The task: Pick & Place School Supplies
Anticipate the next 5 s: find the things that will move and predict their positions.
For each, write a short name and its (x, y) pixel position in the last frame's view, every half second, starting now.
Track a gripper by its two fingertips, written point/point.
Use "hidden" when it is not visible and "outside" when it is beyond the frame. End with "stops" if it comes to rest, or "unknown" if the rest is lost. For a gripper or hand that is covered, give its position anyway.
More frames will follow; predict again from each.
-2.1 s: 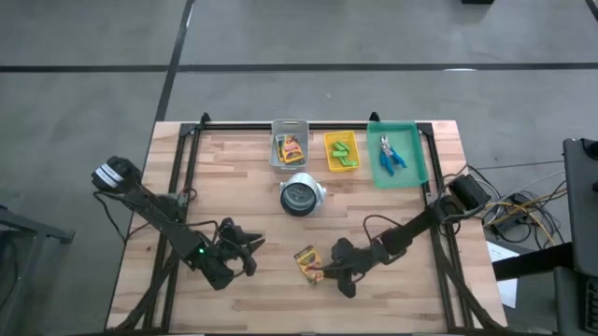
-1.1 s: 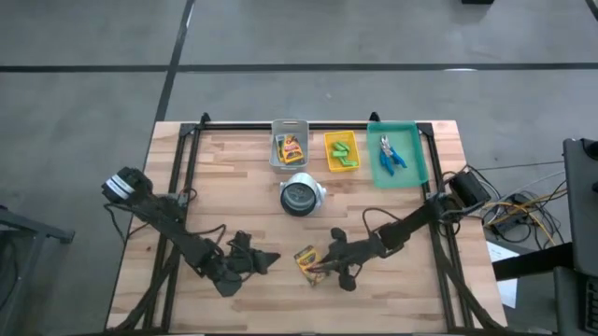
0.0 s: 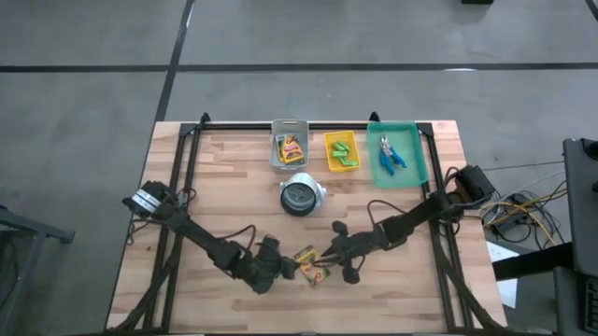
yellow crayon box: (312, 266) (312, 266) (306, 269) (300, 273) stops
robot's left gripper: (296, 264)/(299, 264) (291, 262)/(295, 265) (290, 266)/(293, 269) (285, 268)/(288, 271) (287, 266)/(290, 269) (284, 270)/(288, 271) stops
robot's right gripper: (322, 262)/(321, 258) (321, 262)/(320, 258) (315, 270)/(314, 266) (300, 277)/(300, 273) (300, 279)/(300, 275) (308, 277)/(306, 273) (308, 277)/(307, 273) stops

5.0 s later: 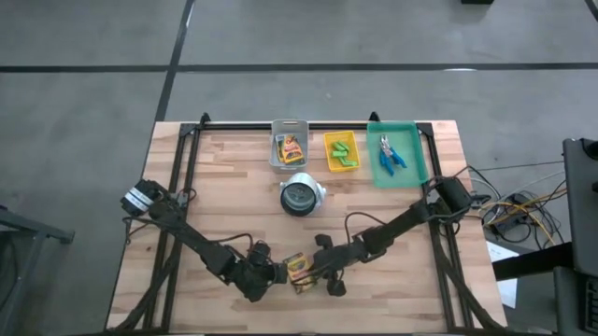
robot's left gripper: (284, 273)/(287, 273) (284, 272)/(287, 272) (284, 270)/(288, 270) (284, 270)/(288, 270) (289, 270)/(292, 270) (291, 272)/(295, 272) (296, 267)/(299, 268) stops

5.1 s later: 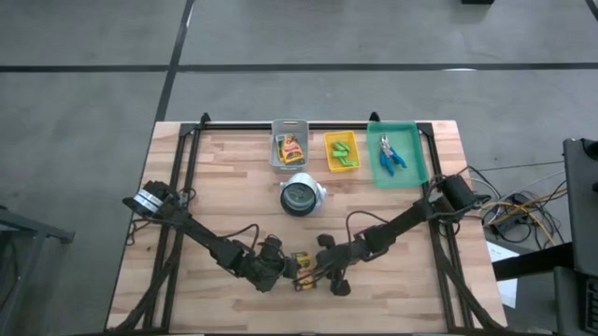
yellow crayon box: (303, 271) (303, 271) (303, 271) (303, 269) (301, 262) (293, 245) (281, 199) (281, 156) (284, 130) (286, 132) (288, 140)
robot's left gripper: (298, 266)/(299, 266) (297, 265)/(299, 266) (297, 265)/(299, 265) (298, 265)/(300, 265) (297, 257)/(299, 258) (288, 240)/(289, 242) (272, 198)/(273, 200) (274, 155)/(276, 156) (274, 120)/(275, 122) (286, 133)/(287, 135) (285, 139)/(287, 140)
robot's right gripper: (314, 277)/(313, 273) (319, 273)/(318, 269) (357, 261)/(354, 256) (383, 246)/(379, 241) stops

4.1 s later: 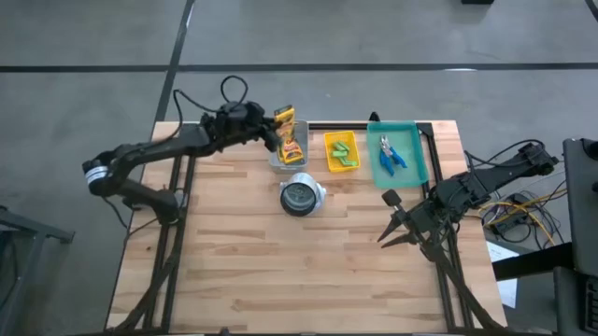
yellow crayon box: (285, 125) (287, 133) (289, 141) (291, 149) (292, 155) stops
robot's left gripper: (278, 120)/(280, 122) (286, 135)/(288, 136) (285, 139)/(287, 140) (281, 141)/(285, 143) (277, 135)/(282, 137) (290, 121)/(295, 126) (301, 143)/(302, 154) (298, 197)/(297, 209) (291, 227)/(288, 238) (267, 215)/(264, 226) (238, 204)/(236, 215)
robot's right gripper: (382, 248)/(378, 243) (382, 248)/(378, 243) (382, 248)/(378, 243) (380, 247)/(377, 242) (380, 247)/(377, 242) (380, 247)/(377, 242) (381, 245)/(377, 240) (378, 246)/(374, 241) (359, 255)/(355, 249) (369, 238)/(366, 233) (409, 213)/(406, 208)

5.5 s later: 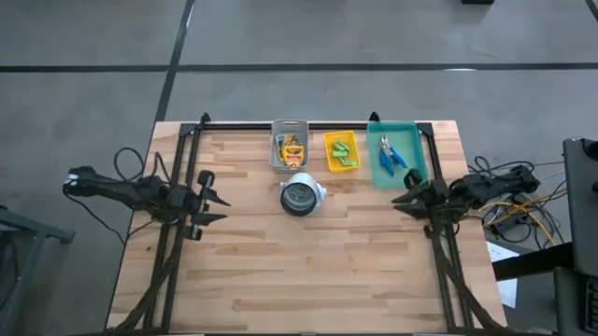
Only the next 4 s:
robot's left gripper: (236, 209)/(234, 219) (237, 212)/(234, 222) (242, 209)/(241, 219) (242, 200)/(241, 209) stops

